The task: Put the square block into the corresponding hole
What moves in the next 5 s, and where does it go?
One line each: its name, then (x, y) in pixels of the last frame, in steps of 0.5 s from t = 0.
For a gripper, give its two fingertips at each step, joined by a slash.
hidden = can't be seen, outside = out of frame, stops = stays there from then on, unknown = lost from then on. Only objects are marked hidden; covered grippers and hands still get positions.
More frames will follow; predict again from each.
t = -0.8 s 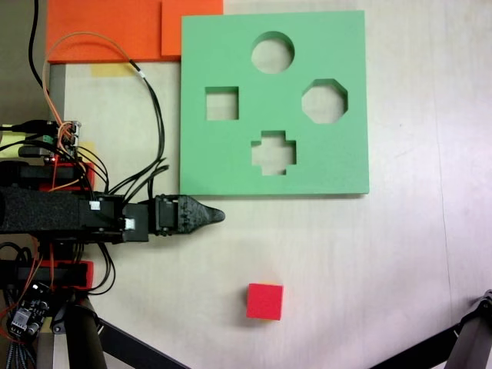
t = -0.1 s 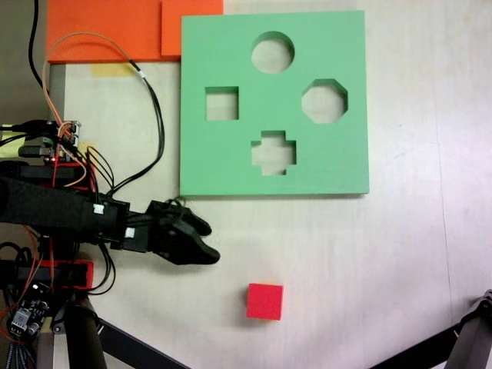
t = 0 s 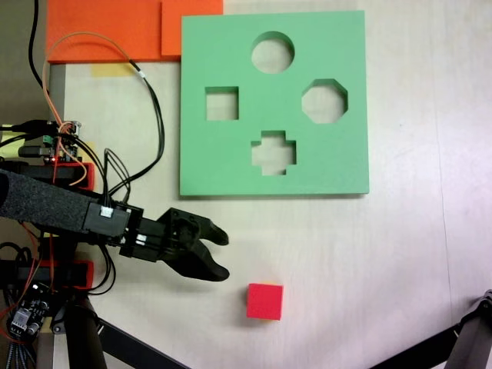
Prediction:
red square block: (264, 301) (264, 301) (264, 301) (264, 301) (264, 301) (254, 281) (229, 202) (214, 126) (214, 102) (218, 98) (221, 98)
gripper: (229, 271)/(226, 249) (218, 295)/(223, 269) (238, 352)/(244, 299) (258, 337)/(258, 286) (256, 341)/(259, 292) (252, 312)/(252, 284) (235, 241)/(231, 211) (205, 136)/(201, 108) (207, 128)/(202, 101) (210, 121)/(206, 94) (212, 124)/(211, 97)

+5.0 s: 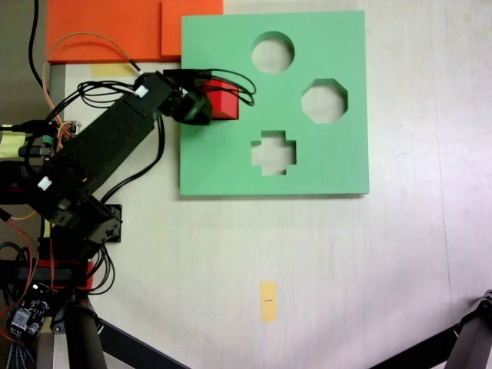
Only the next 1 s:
gripper: (212, 124)/(211, 97) (220, 127)/(205, 81) (251, 171)/(214, 163)

